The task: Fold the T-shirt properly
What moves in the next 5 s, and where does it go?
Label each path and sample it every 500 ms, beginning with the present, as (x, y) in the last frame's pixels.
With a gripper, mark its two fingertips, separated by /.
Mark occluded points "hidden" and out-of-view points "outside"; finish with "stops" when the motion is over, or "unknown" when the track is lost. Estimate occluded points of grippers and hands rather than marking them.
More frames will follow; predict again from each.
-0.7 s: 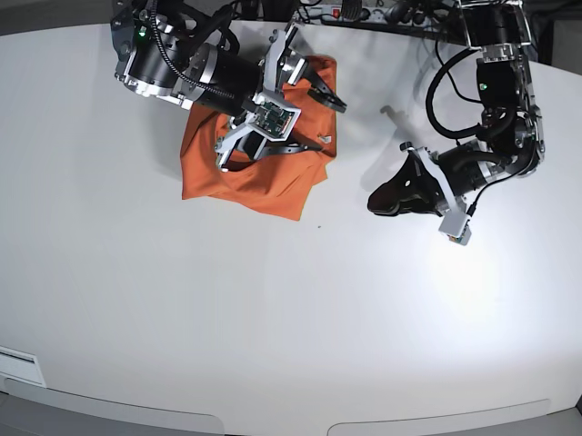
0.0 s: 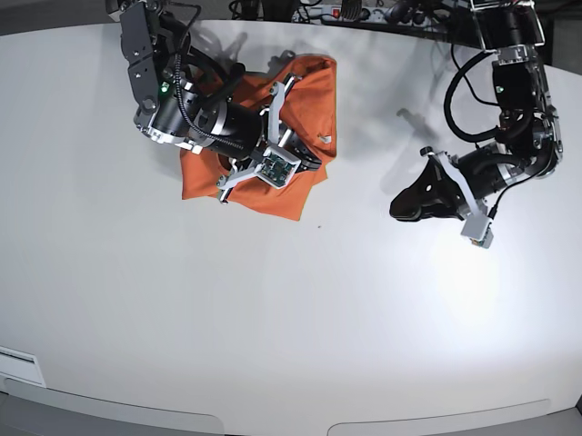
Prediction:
orange T-shirt: (262, 139) (262, 139) (263, 140) (267, 145) (273, 152) (279, 160) (279, 160) (275, 160) (267, 164) (264, 169) (265, 172)
robot's left gripper: (399, 218)/(395, 215) (400, 218)/(396, 215) (400, 219)/(396, 216) (400, 218)/(396, 215) (396, 203)/(393, 200) (385, 193)/(385, 193) (337, 166)/(337, 166) (309, 158)/(308, 157) (288, 215)/(288, 214) (289, 293)/(289, 292) (393, 242)/(393, 241)
robot's right gripper: (324, 162)/(323, 164) (315, 151)/(309, 159) (322, 190)/(320, 194) (326, 231)/(323, 235) (332, 258)/(329, 261) (328, 296)/(311, 319) (230, 223)/(229, 224) (225, 161)/(224, 162) (236, 109)/(236, 110) (192, 170)/(191, 171) (157, 179)/(156, 180)

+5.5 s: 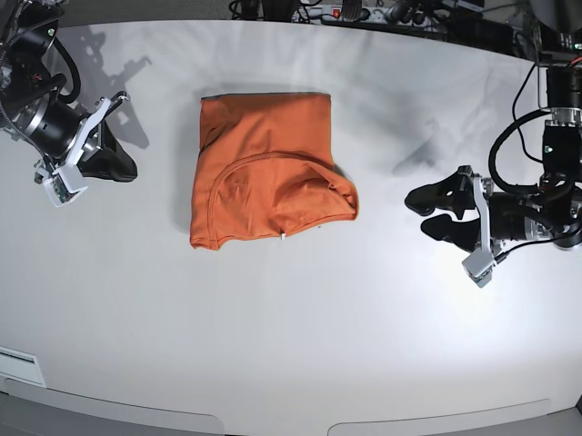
robot's left gripper: (424, 230)/(410, 205) (396, 196)/(378, 176) (356, 202)/(334, 185) (344, 217)/(342, 215) (366, 242)/(363, 240) (372, 218)/(371, 218) (397, 127)/(397, 127) outside outside outside (382, 17)/(382, 17)
robot's right gripper: (139, 176)/(138, 177) (141, 171)/(140, 172) (141, 171)/(139, 172) (140, 172)/(139, 173) (140, 172)/(139, 173) (87, 171)/(86, 172) (54, 93)/(53, 94) outside outside outside (184, 9)/(183, 9)

